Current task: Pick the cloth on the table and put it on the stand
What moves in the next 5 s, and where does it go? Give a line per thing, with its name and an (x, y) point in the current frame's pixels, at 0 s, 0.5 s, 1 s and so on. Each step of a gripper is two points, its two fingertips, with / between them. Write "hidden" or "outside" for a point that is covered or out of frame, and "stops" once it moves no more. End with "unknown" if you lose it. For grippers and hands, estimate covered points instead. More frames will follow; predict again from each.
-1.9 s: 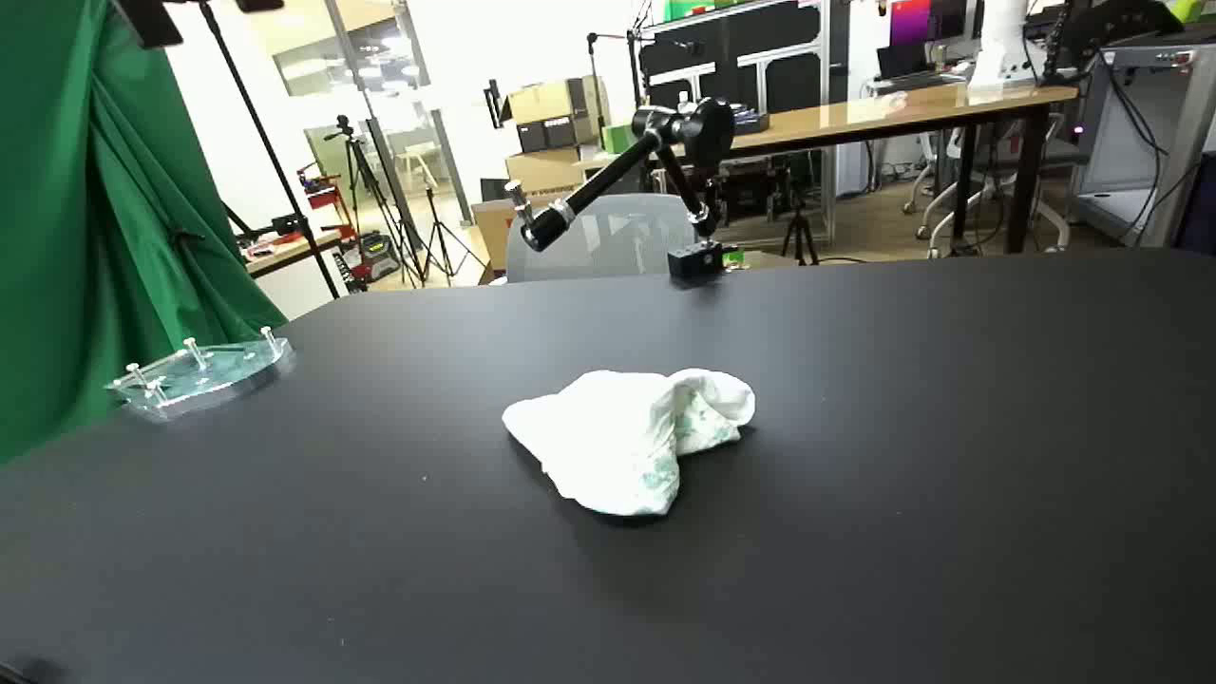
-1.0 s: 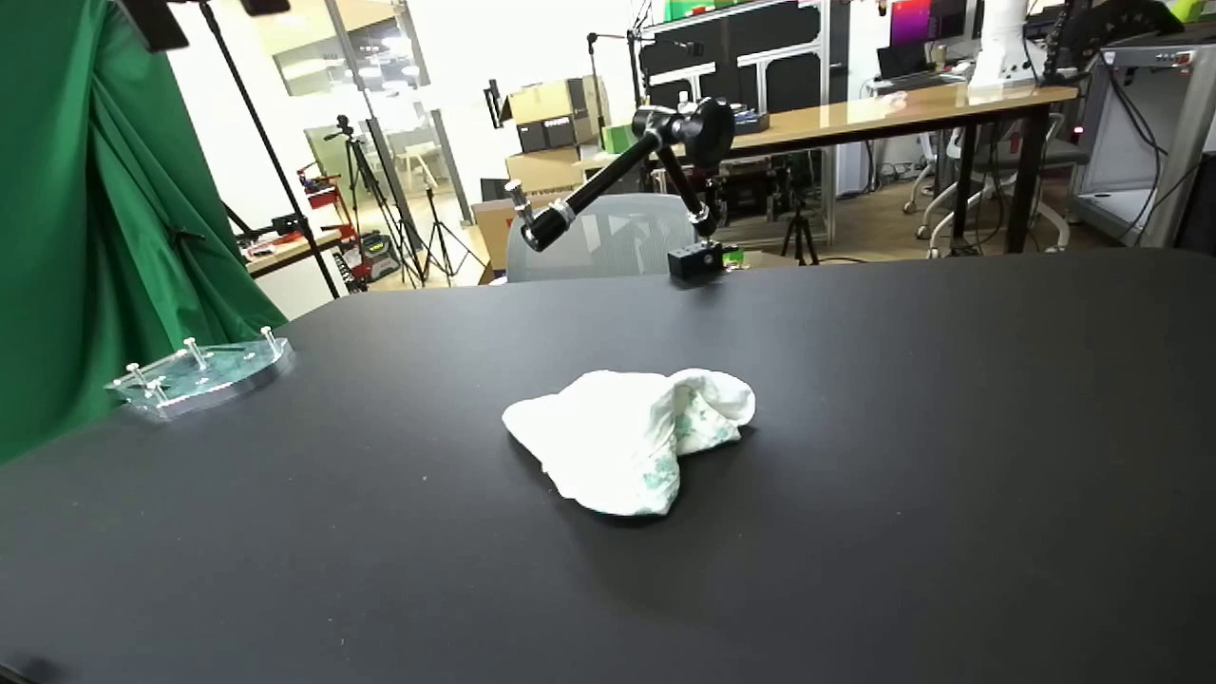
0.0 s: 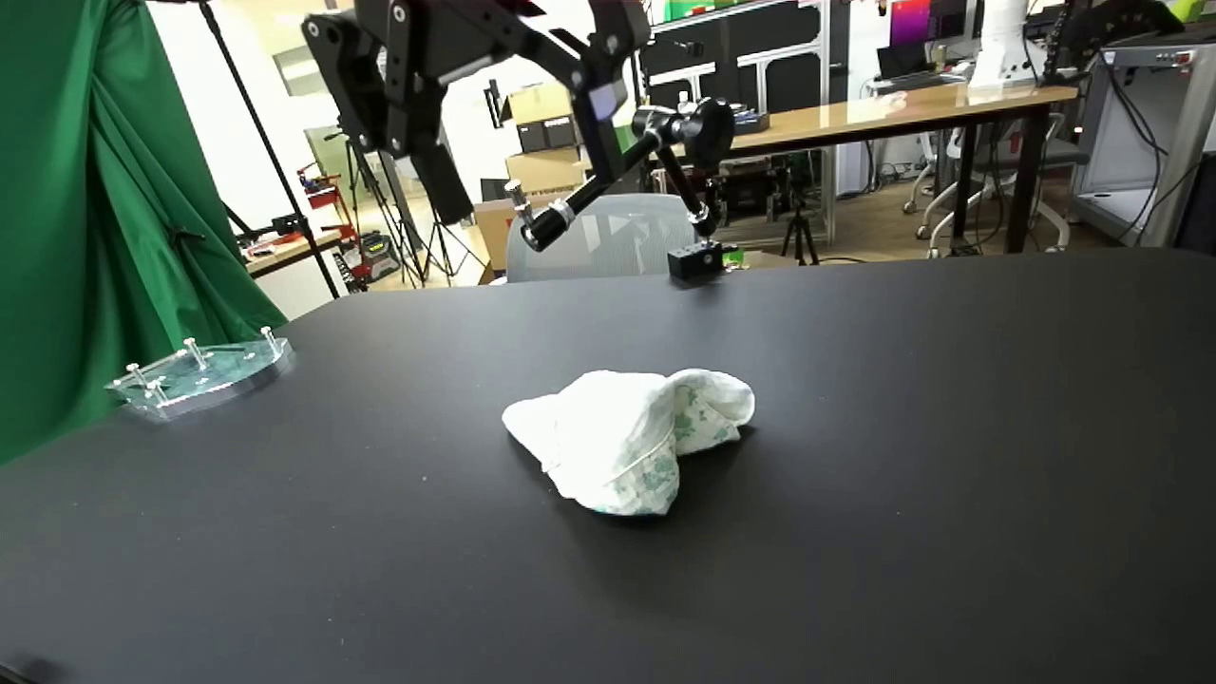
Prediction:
white cloth with green print: (627, 435) (627, 435) (627, 436) (627, 436) (627, 437) (615, 422) (600, 405) (606, 234) (574, 131) (533, 131) (507, 163)
gripper: (608, 174)/(465, 215) (634, 256)/(491, 283) (696, 353)/(565, 357) (716, 357)/(603, 357) (691, 385)/(613, 380) (627, 404)/(605, 400) (603, 358)/(600, 358) (588, 184)/(586, 184) (547, 64)/(545, 65) (501, 67)/(498, 67) (479, 127)/(476, 127)

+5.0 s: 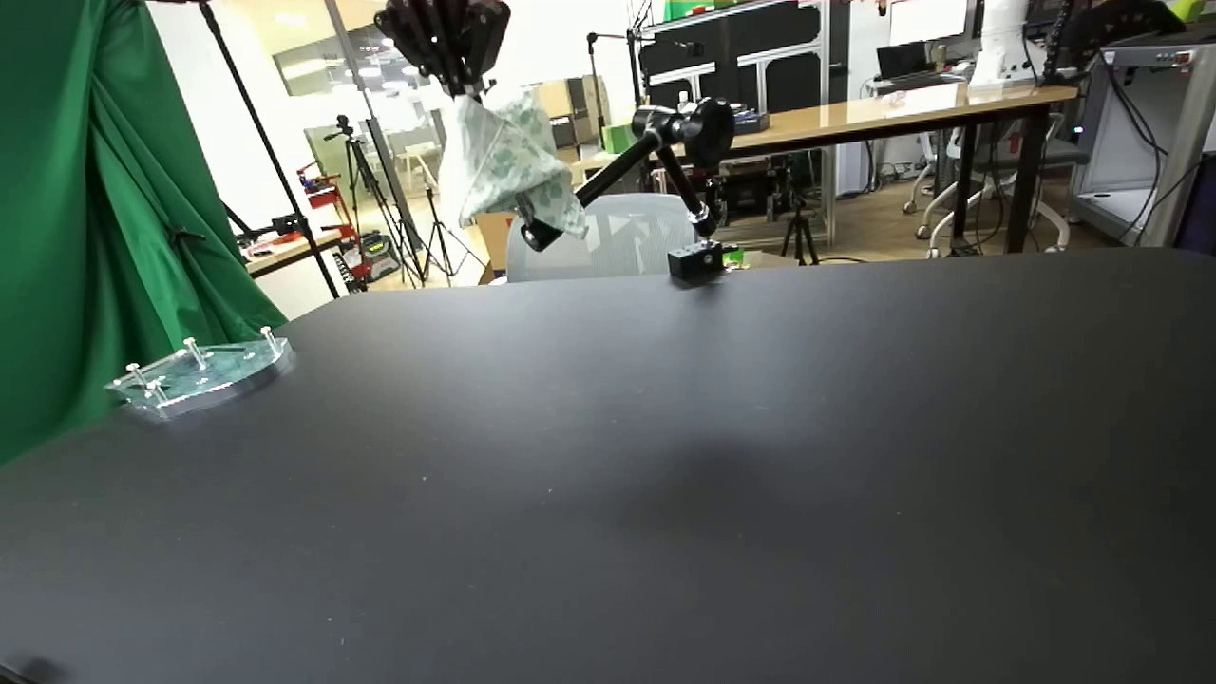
white cloth with green print: (507, 163) (507, 178) (553, 169) (549, 177) (549, 186) (543, 192) (546, 214) (599, 369) (602, 380) stops
gripper: (479, 127)/(476, 127) (497, 148)/(495, 147) (548, 133)/(546, 133) (547, 146)/(545, 145) (549, 162)/(547, 162) (546, 177)/(517, 173) (564, 126)/(497, 126) (561, 97)/(484, 109) (529, 168)/(438, 180) (520, 226)/(418, 236) (547, 240)/(447, 255)

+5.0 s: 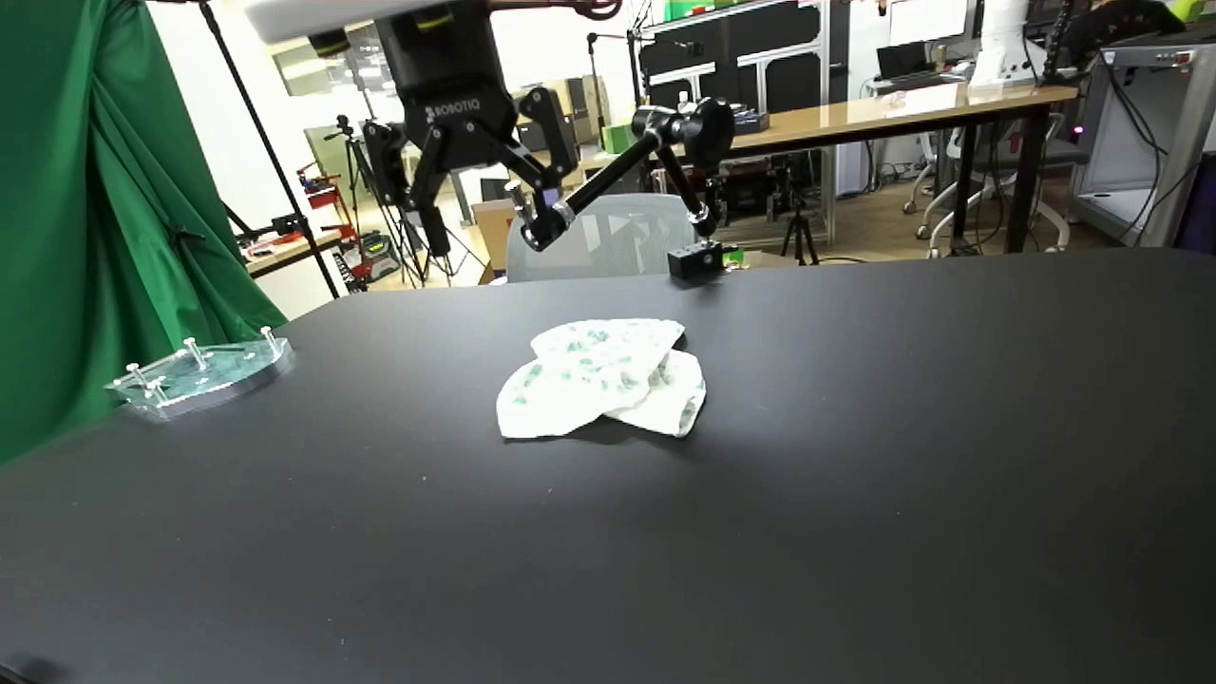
white cloth with green print: (602, 380) (602, 380) (602, 380) (602, 380) (604, 380) (617, 376) (629, 335) (624, 264) (579, 210) (534, 157) (502, 156)
gripper: (547, 240)/(447, 255) (603, 296)/(505, 323) (609, 328)/(510, 354) (637, 397)/(542, 418) (637, 397)/(574, 414) (616, 398)/(598, 402) (622, 318)/(619, 318) (617, 177)/(614, 177) (551, 72)/(549, 72) (486, 7)/(484, 8) (496, 97)/(494, 97)

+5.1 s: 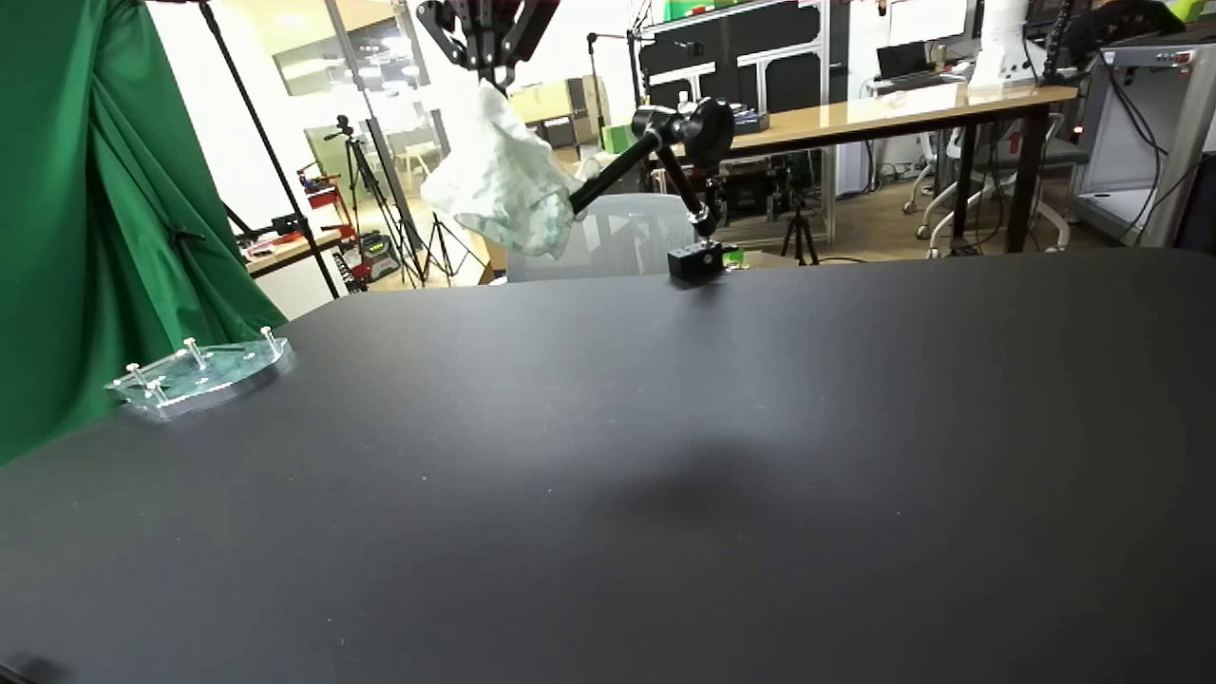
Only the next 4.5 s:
white cloth with green print: (498, 177) (521, 214) (532, 203) (532, 189) (532, 181) (533, 205) (531, 215) stops
gripper: (500, 126)/(498, 126) (531, 173)/(529, 173) (541, 164)/(539, 164) (532, 130)/(530, 130) (549, 129)/(547, 129) (545, 169)/(542, 170) (553, 173)/(513, 174) (566, 112)/(482, 120) (508, 80)/(405, 87) (477, 89)/(368, 108)

